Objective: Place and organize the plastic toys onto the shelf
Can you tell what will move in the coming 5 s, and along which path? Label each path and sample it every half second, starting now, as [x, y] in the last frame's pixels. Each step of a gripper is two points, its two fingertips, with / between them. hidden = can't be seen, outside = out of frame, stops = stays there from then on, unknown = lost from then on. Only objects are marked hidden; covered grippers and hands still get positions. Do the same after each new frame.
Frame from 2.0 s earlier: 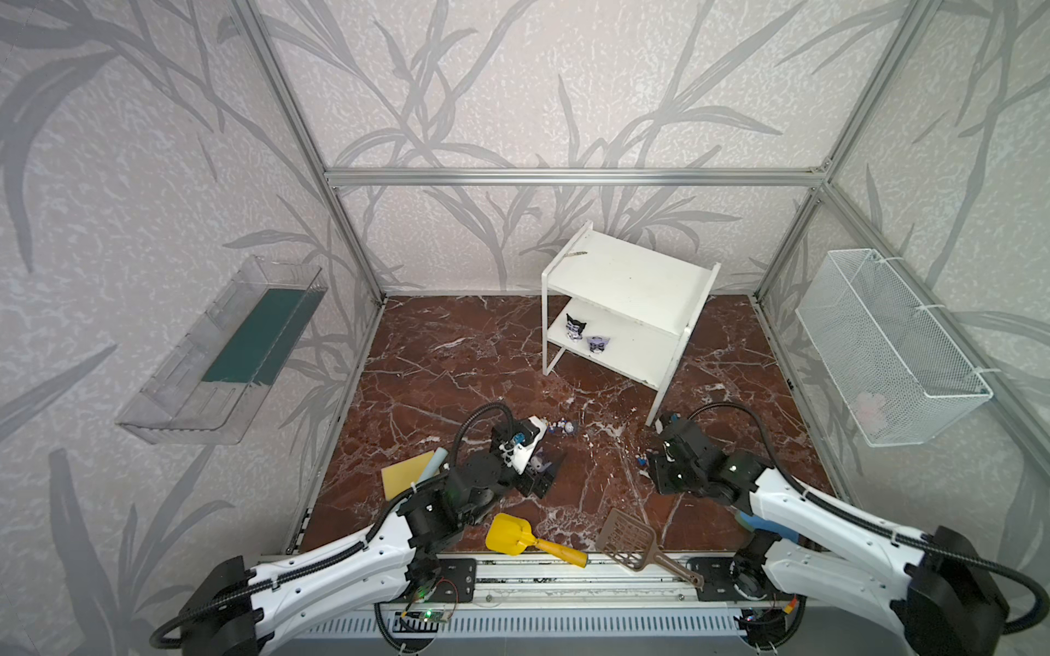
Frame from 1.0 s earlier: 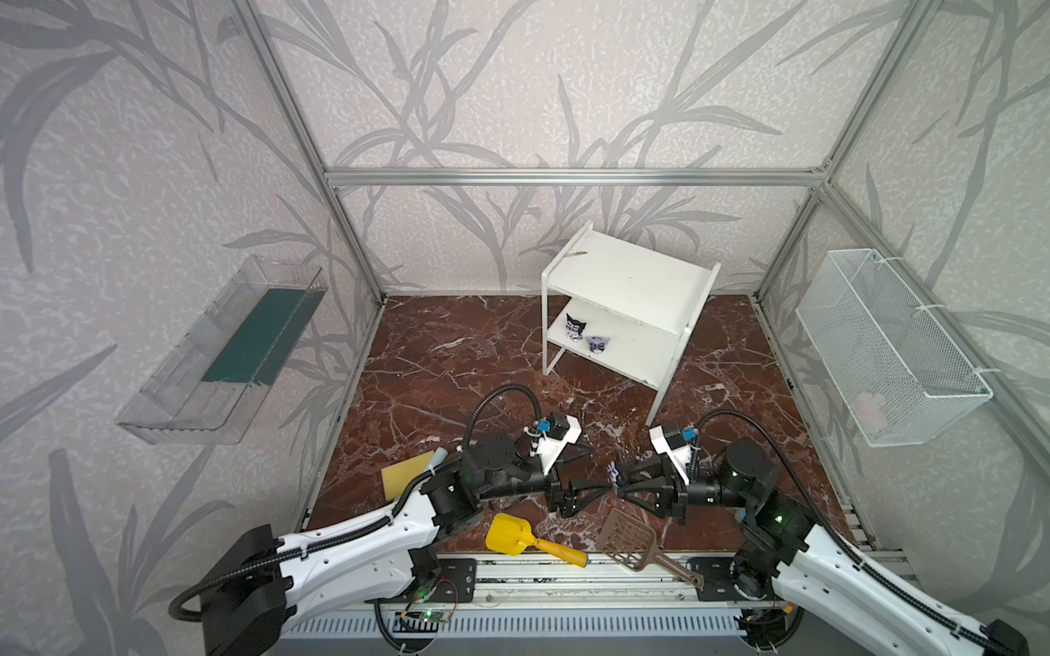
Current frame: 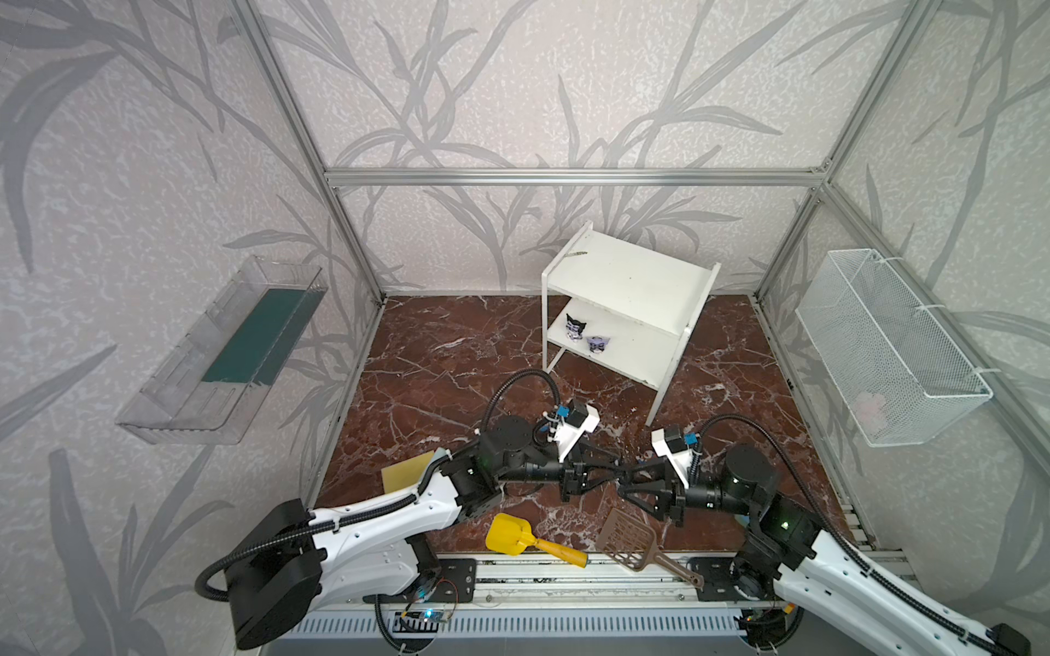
black-hooded toy figure: [622, 474] [629, 432] [635, 391] [645, 370] [653, 365] stops
robot's left gripper: [619, 463]/[622, 472] [611, 429]/[617, 438] [621, 378]/[630, 386] [643, 358]/[652, 365] [647, 357]/[656, 364] [653, 357]/[661, 364] [654, 357]/[664, 364] [653, 354]/[666, 364] [647, 348]/[669, 365] [620, 340]/[651, 364] [547, 372]/[587, 400]
robot's right gripper: [619, 493]/[619, 477] [627, 486]/[641, 456] [659, 461]/[697, 450] [665, 460]/[703, 451] [665, 460]/[704, 450] [665, 460]/[703, 450] [665, 460]/[703, 450] [665, 460]/[703, 450] [663, 461]/[701, 450] [651, 462]/[687, 449] [622, 473]/[650, 453]

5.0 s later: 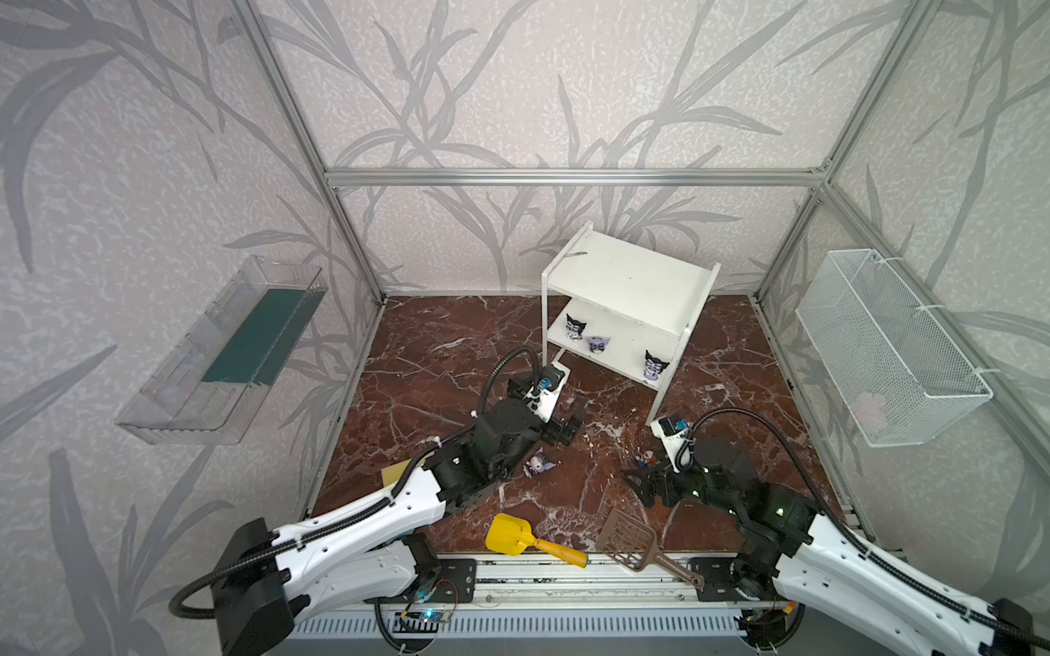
purple toy figure: [538, 466] hidden hidden [538, 466] [538, 466] [538, 466] [546, 453] [576, 454] [582, 450] [587, 447] [591, 446]
robot's left gripper: [547, 372]/[587, 400] [529, 428]/[564, 456] [535, 452]/[563, 475] [535, 450]/[557, 467] [542, 453]/[557, 465] [542, 454]/[552, 462] [554, 434]/[563, 441] [576, 439]/[583, 445] stops
robot's right gripper: [622, 473]/[650, 453] [603, 482]/[626, 462] [598, 490]/[618, 469] [608, 489]/[629, 467] [611, 489]/[632, 467] [612, 490]/[634, 468] [608, 490]/[629, 467] [585, 481]/[605, 453] [571, 466]/[587, 443] [574, 459]/[582, 449] [579, 460]/[586, 451]

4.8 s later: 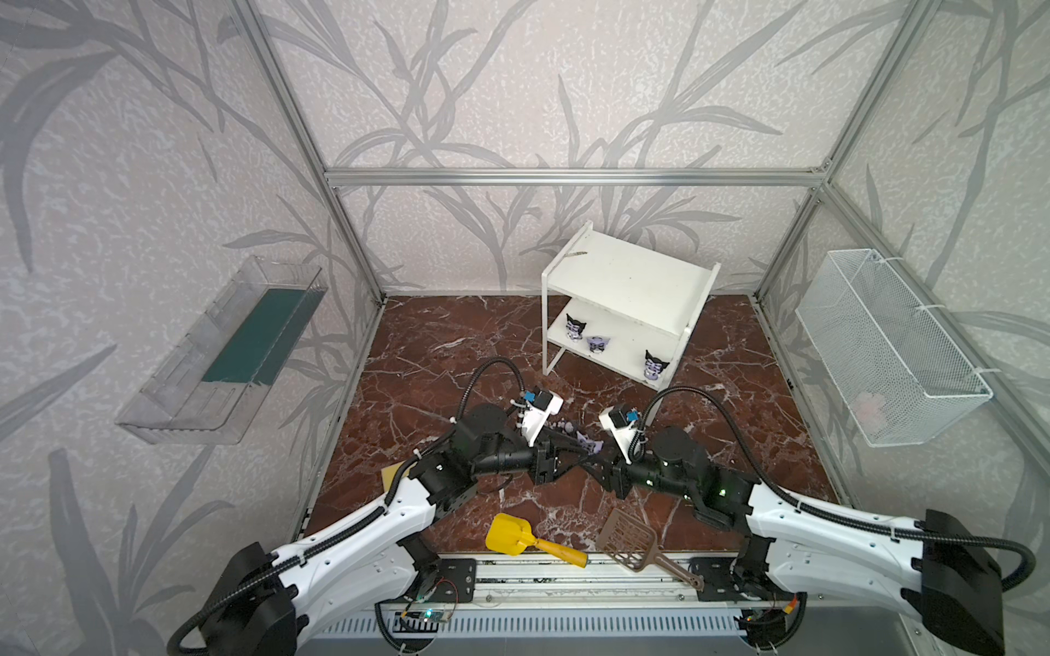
purple toy figure: [591, 446] [591, 446] [596, 445] [603, 445] [605, 445] [603, 442] hidden hidden [579, 472] stops
robot's left gripper: [579, 446]/[587, 457] [573, 439]/[585, 452] [578, 438]/[591, 453] [589, 439]/[602, 452] [596, 440]/[609, 452] [597, 435]/[613, 449] [593, 433]/[609, 446] [580, 422]/[599, 435] [537, 426]/[566, 435] [525, 428]/[559, 438] [522, 429]/[557, 440]
robot's right gripper: [578, 459]/[585, 450] [580, 461]/[587, 451] [583, 464]/[590, 454] [587, 460]/[595, 451] [591, 462]/[600, 452] [599, 457]/[608, 448] [600, 454]/[607, 446] [599, 454]/[606, 448] [596, 465]/[607, 456] [583, 479]/[597, 472] [569, 470]/[583, 466]

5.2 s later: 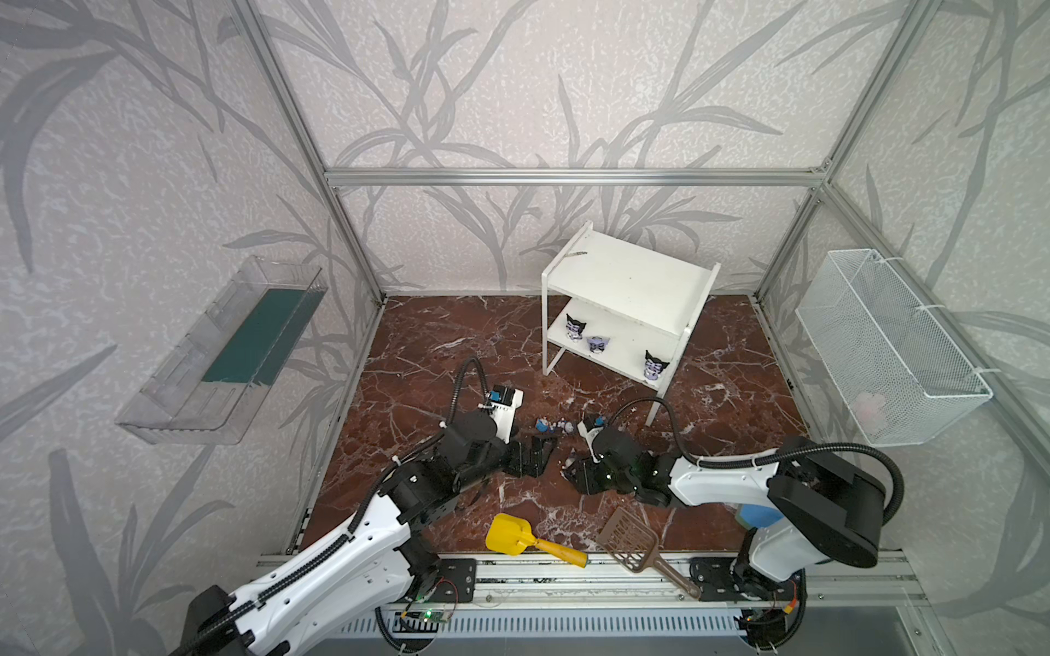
purple toy figure: [573, 469] [569, 470] [582, 480] [594, 485] [599, 499] [599, 500] [598, 495] [594, 483] [595, 473] [599, 462] [600, 449]
robot's left gripper: [522, 428]/[556, 439] [517, 430]/[553, 441] [527, 441]/[558, 454] [565, 455]/[585, 472] [595, 474]/[603, 487] [608, 486]/[610, 489] [602, 476]/[602, 476] [591, 461]/[591, 461] [588, 452]/[588, 452] [571, 431]/[589, 450] [573, 434]/[593, 446]
robot's right gripper: [565, 472]/[580, 468] [556, 466]/[568, 463] [574, 482]/[583, 474] [586, 495]/[590, 479] [592, 517]/[593, 499] [593, 518]/[593, 501] [593, 516]/[595, 487] [590, 504]/[596, 476] [590, 491]/[593, 471] [593, 479]/[596, 470] [591, 462]/[597, 454]

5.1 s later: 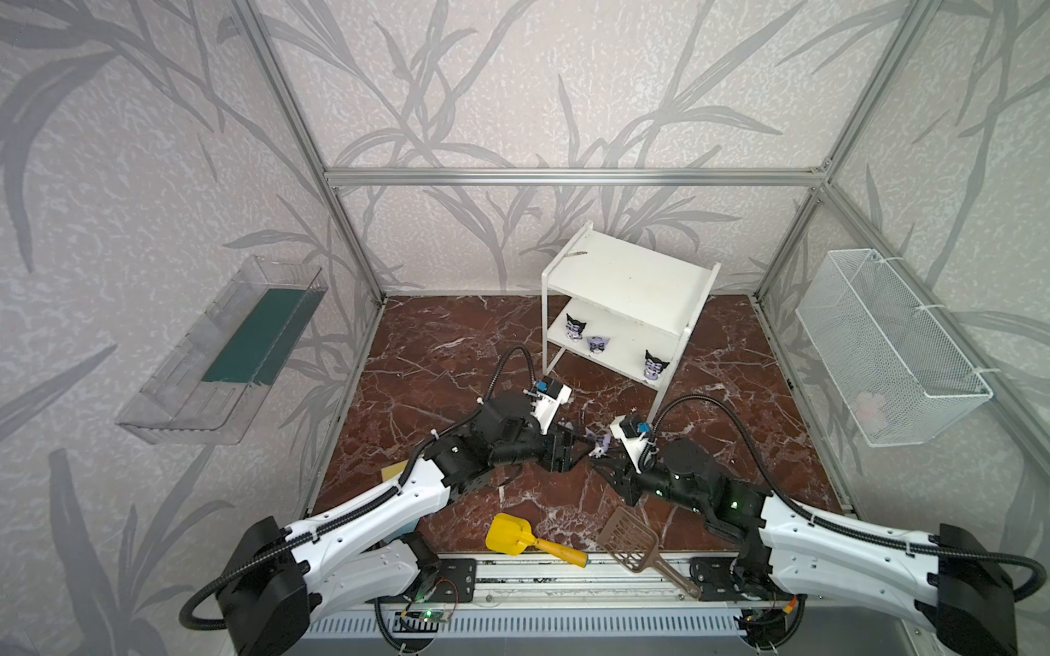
purple toy figure: [600, 446] [599, 449] [599, 451] [600, 453] [599, 454] [611, 412] [621, 384] [626, 367] [627, 361] stops
robot's left gripper: [576, 435]/[595, 447] [587, 435]/[603, 444] [594, 435]/[606, 442] [597, 437]/[609, 444] [593, 435]/[605, 443] [605, 397]/[616, 405] [620, 364]/[632, 373] [621, 351]/[633, 359] [622, 349]/[634, 357] stops
robot's right gripper: [591, 461]/[597, 454] [589, 462]/[595, 454] [591, 464]/[598, 455] [594, 464]/[602, 456] [592, 471]/[611, 449] [633, 480]/[661, 449] [648, 478]/[679, 449] stops

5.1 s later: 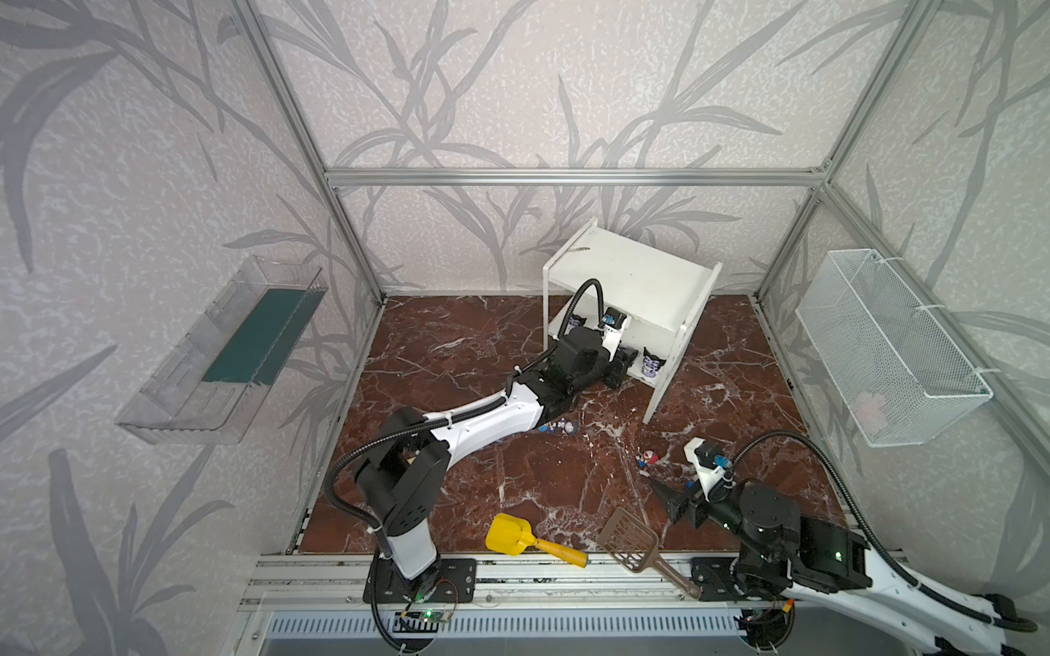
robot's left gripper: [623, 343]/[635, 350] [622, 342]/[635, 350] [622, 341]/[635, 349] [621, 342]/[634, 349] [618, 341]/[635, 351] [616, 340]/[636, 352] [613, 338]/[636, 352] [604, 345]/[627, 359] [599, 348]/[622, 362] [602, 351]/[618, 361] [611, 358]/[617, 362]

